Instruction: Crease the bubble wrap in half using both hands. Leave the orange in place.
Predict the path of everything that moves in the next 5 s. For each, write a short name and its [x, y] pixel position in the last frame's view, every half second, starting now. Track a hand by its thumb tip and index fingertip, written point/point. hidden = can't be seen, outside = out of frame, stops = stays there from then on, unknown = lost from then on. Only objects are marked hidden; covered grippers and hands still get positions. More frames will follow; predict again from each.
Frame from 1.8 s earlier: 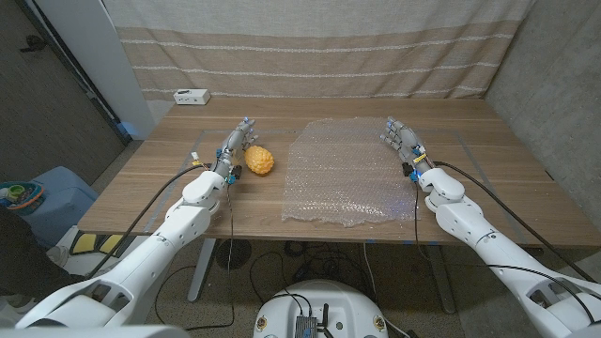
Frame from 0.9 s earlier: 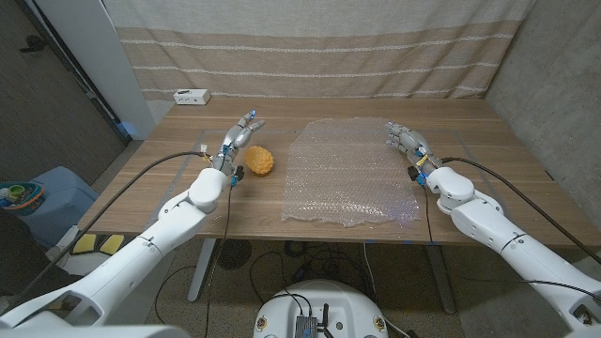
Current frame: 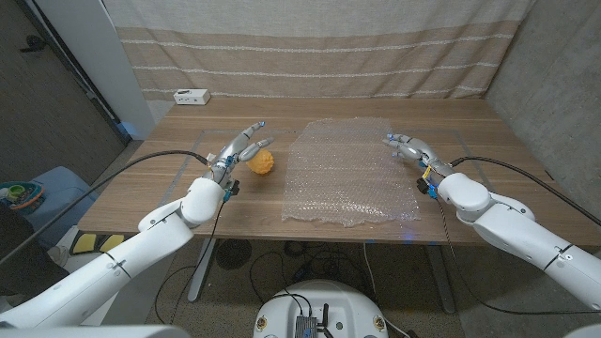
left robot hand: [273, 139]/[264, 123] [277, 148]/[269, 130] [283, 159]/[276, 139] [286, 167]/[284, 146] [289, 176]/[292, 153] [289, 182]/[293, 159] [289, 189]/[293, 165] [286, 195]/[295, 170] [286, 195]/[296, 171] [287, 195]/[297, 170] [288, 200]/[298, 176]
right robot hand: [383, 141]/[388, 136] [387, 150]/[393, 143] [398, 162]/[402, 152] [404, 178]/[409, 165] [409, 192]/[414, 177] [411, 202]/[416, 185] [412, 210]/[417, 192] [409, 215]/[414, 195] [408, 216]/[412, 200] [407, 212]/[410, 205] [404, 213]/[407, 205]

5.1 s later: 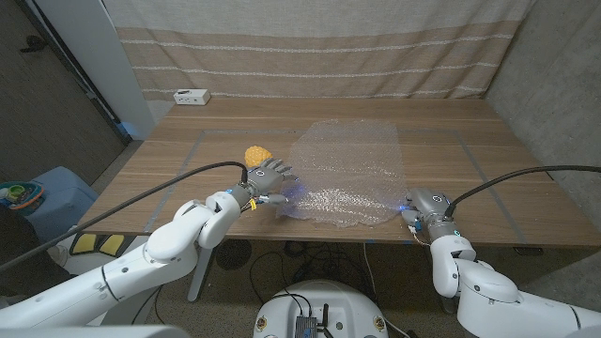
clear bubble wrap sheet: [347, 174] [345, 172] [344, 172] [341, 168] [350, 167] [358, 169] [360, 165] [362, 162] [357, 157] [355, 155] [360, 160]
left robot hand: [288, 200]/[298, 178] [288, 206]/[298, 188] [288, 204]/[297, 190] [285, 197]/[289, 192] [288, 187]/[293, 182] [293, 177]/[298, 176] [296, 167]/[302, 163] [299, 156]/[307, 151] [304, 155]/[311, 151] [307, 154]/[314, 150] [303, 157]/[310, 154]
right robot hand: [403, 212]/[406, 205] [403, 207]/[406, 201] [404, 207]/[407, 200] [403, 204]/[406, 198] [411, 205]/[412, 199] [426, 198]/[429, 193] [429, 191]/[432, 186] [431, 184]/[436, 178] [422, 159]/[426, 154] [421, 149]/[424, 145] [432, 149]/[434, 143]

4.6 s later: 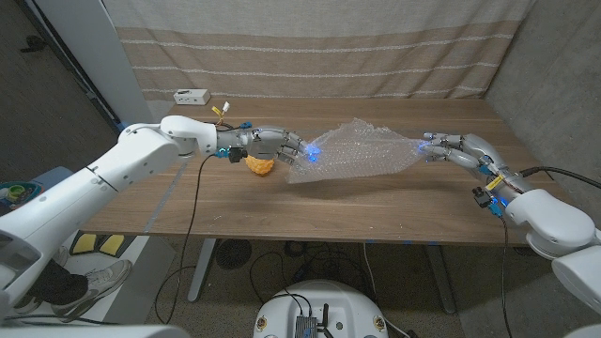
clear bubble wrap sheet: [355, 155] [361, 162] [367, 169] [364, 166] [360, 160] [354, 155] [343, 164] [343, 166] [348, 167] stops
left robot hand: [307, 154]/[315, 150] [302, 158]/[309, 154] [297, 162]/[303, 159] [291, 159]/[297, 155] [286, 153]/[292, 150] [283, 145]/[289, 142] [285, 140]/[291, 136] [292, 140]/[298, 136] [299, 142]/[305, 138] [301, 138]/[306, 133] [303, 127]/[308, 121]
right robot hand: [421, 148]/[424, 144] [435, 150]/[437, 143] [449, 151]/[451, 143] [440, 135]/[442, 128] [425, 116]/[427, 110] [419, 105]/[421, 99] [417, 105]/[420, 97] [412, 106]/[416, 100] [406, 109]/[409, 102] [400, 118]/[403, 112] [394, 127]/[396, 123]

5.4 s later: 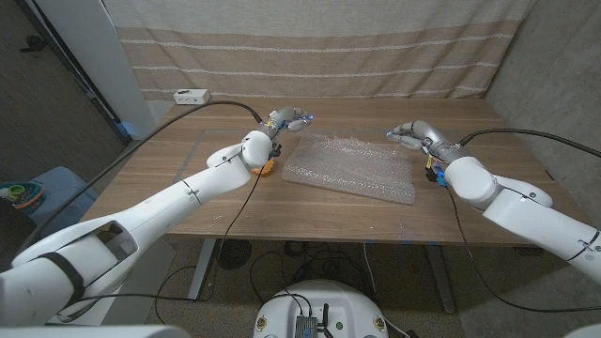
left robot hand: [305, 124]/[312, 117] [315, 131]/[321, 126] [324, 141]/[327, 144] [332, 152]/[329, 158] [331, 161]/[326, 169] [328, 164]/[323, 172] [326, 167]/[320, 176] [326, 165]/[321, 174] [331, 152]/[331, 153] [329, 159]/[331, 145] [329, 165]/[332, 156]
right robot hand: [388, 136]/[389, 133] [387, 155]/[390, 152] [387, 166]/[385, 173] [379, 170]/[377, 179] [372, 172]/[370, 182] [370, 172]/[368, 183] [368, 172]/[366, 185] [367, 173]/[365, 186] [369, 174]/[368, 186] [372, 169]/[371, 178] [371, 165]/[372, 160]

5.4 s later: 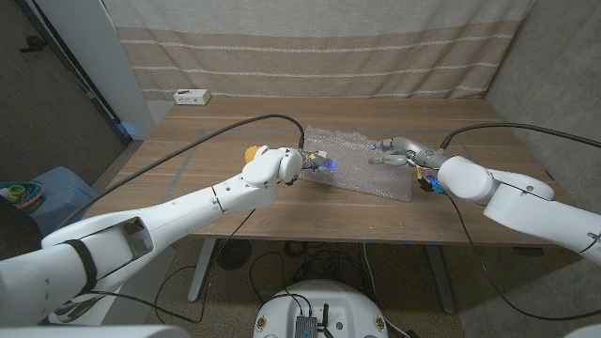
clear bubble wrap sheet: [350, 164] [352, 162] [354, 159] [355, 157] [354, 153] [350, 147] [344, 149] [338, 150] stops
right robot hand: [370, 161]/[372, 146] [376, 182]/[380, 159] [384, 191]/[386, 168] [384, 184]/[386, 164] [379, 173]/[382, 153] [373, 154]/[373, 134] [361, 152]/[358, 133] [346, 152]/[340, 132] [338, 150]/[330, 124] [338, 144]/[345, 113] [346, 135]/[367, 109]

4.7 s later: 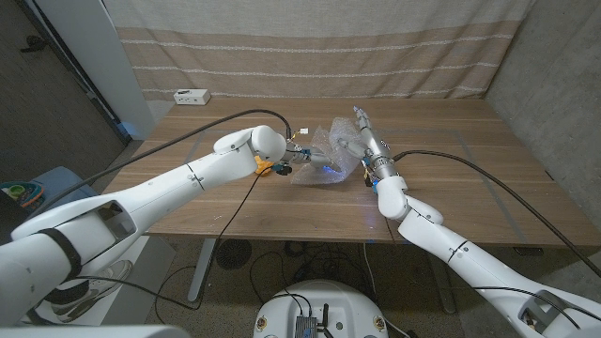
clear bubble wrap sheet: [331, 154] [336, 150] [333, 149] [330, 148] [326, 148] [320, 151] [317, 153] [315, 156] [312, 159] [304, 163] [305, 163]
left robot hand: [332, 164]/[339, 170] [332, 163]/[340, 169] [332, 162]/[340, 169] [332, 161]/[341, 168] [331, 159]/[340, 167] [328, 155]/[338, 162] [315, 140]/[323, 148] [298, 123]/[304, 130] [282, 107]/[286, 113] [269, 104]/[278, 101] [279, 114]/[288, 114]
right robot hand: [339, 141]/[356, 108] [350, 131]/[375, 109] [347, 128]/[363, 111] [344, 126]/[352, 112] [341, 127]/[341, 117] [336, 140]/[331, 131] [334, 146]/[328, 137] [332, 149]/[327, 139] [328, 153]/[324, 143] [317, 159]/[317, 148] [321, 164]/[321, 152]

